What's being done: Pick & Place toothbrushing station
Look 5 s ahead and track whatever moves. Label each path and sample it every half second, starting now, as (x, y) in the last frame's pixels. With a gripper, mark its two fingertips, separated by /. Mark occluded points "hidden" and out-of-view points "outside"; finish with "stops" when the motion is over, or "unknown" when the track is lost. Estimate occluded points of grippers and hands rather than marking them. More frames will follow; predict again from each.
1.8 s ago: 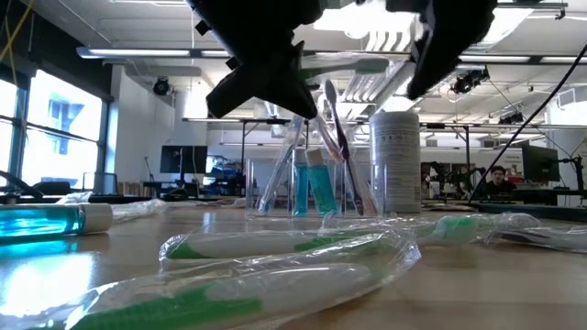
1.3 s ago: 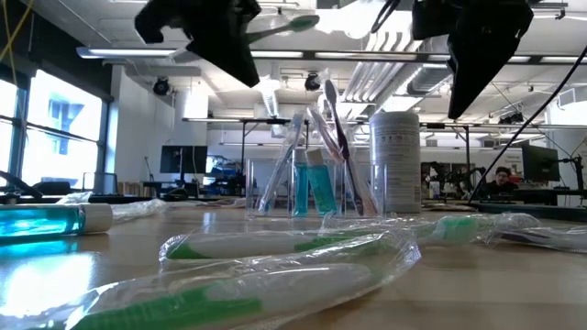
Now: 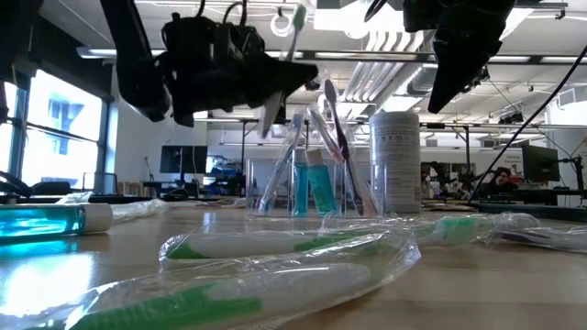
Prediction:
wrapped green and white toothbrush: (283, 73) (294, 107) (293, 116) (282, 118) (283, 130) (285, 141) (286, 152) stops
robot's left gripper: (317, 70)/(317, 70) (325, 112)/(325, 112) (324, 122)/(324, 122) (313, 126)/(312, 126) (314, 143)/(310, 138) (316, 134)/(311, 128) (316, 95)/(310, 89) (275, 65)/(265, 55) (144, 93)/(130, 71) (145, 135)/(139, 117) (153, 141)/(140, 128)
robot's right gripper: (430, 112)/(432, 113) (426, 111)/(428, 111) (424, 110)/(426, 110) (424, 110)/(426, 110) (423, 109)/(425, 110) (423, 109)/(425, 110) (423, 110)/(425, 110) (426, 111)/(428, 111) (426, 111)/(428, 111) (442, 113)/(441, 116) outside

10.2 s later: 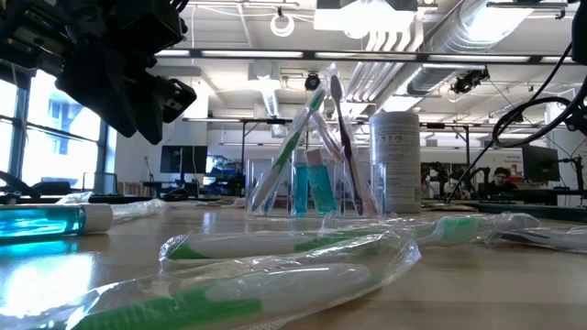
small blue mouthwash bottle: hidden hidden hidden hidden hidden (578, 152) (405, 104) (332, 121) (321, 131) (318, 125) (313, 135)
robot's left gripper: (158, 140)/(135, 133) (157, 140)/(135, 133) (157, 140)/(135, 133) (157, 140)/(135, 133) (158, 140)/(136, 133) (155, 144)/(133, 137) (156, 143)/(134, 136) (154, 146)/(132, 139) (149, 159)/(126, 154) stops
robot's right gripper: outside outside outside outside outside outside (363, 79)/(367, 86) (297, 112)/(301, 115) (299, 111)/(303, 112) (301, 103)/(306, 102) (293, 114)/(298, 113)

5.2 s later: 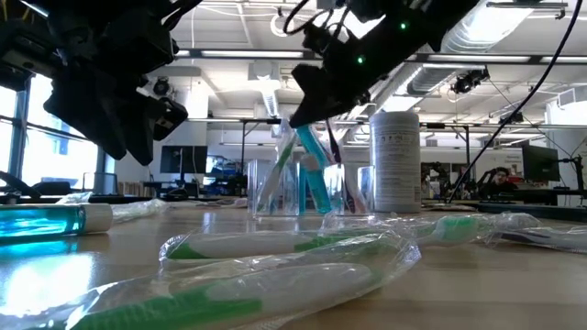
small blue mouthwash bottle: (312, 144) (316, 154) (318, 156) (318, 157) (319, 158) (321, 165) (322, 166) (322, 167) (323, 170) (326, 171) (332, 178)
robot's right gripper: (293, 121)/(298, 121) (296, 137)/(316, 137) (296, 89)/(316, 93) (303, 87)/(305, 87) (298, 126)/(298, 126) (311, 142)/(311, 142) (317, 155)/(317, 155) (325, 162)/(325, 162) (328, 171)/(328, 171) (330, 170)/(330, 170) (316, 138)/(316, 138)

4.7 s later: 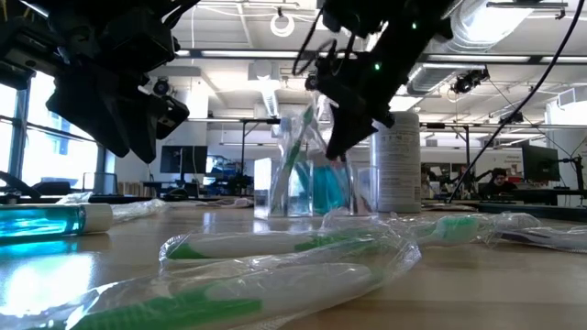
robot's right gripper: (329, 158)/(329, 158) (314, 136)/(314, 136) (303, 138)/(303, 138) (312, 157)/(312, 157) (317, 149)/(317, 149) (325, 134)/(325, 134) (325, 140)/(325, 140) (319, 146)/(319, 146) (315, 150)/(315, 150) (312, 149)/(312, 149) (311, 159)/(311, 159)

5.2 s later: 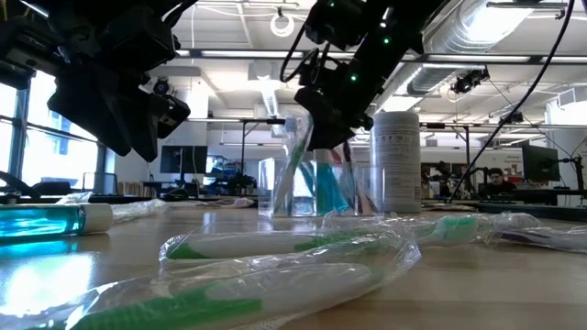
wrapped green and white toothbrush: (294, 160) (299, 159) (306, 158) stops
small blue mouthwash bottle: (333, 180) (341, 181) (353, 181) stops
small blue mouthwash bottle: (49, 221) (49, 221) (49, 221) (49, 221) (49, 221) (49, 221) (46, 220) (44, 220) (41, 219) (17, 221) (95, 152)
clear plastic organizer: (321, 190) (331, 190) (344, 190) stops
robot's left gripper: (152, 157)/(130, 151) (152, 157)/(129, 151) (152, 157)/(130, 151) (152, 157)/(130, 151) (150, 159)/(129, 152) (138, 116)/(121, 101) (126, 155)/(126, 143) (101, 210)/(105, 201) (49, 263)/(50, 263) outside (121, 177)/(112, 173)
robot's right gripper: (312, 162)/(312, 162) (320, 162)/(320, 162) (330, 148)/(330, 148) (328, 129)/(328, 129) (345, 104)/(345, 104) (403, 103)/(403, 102) (403, 106)/(404, 99) (400, 111)/(402, 102) (423, 110)/(424, 107) (450, 98)/(451, 99) (469, 92)/(470, 94)

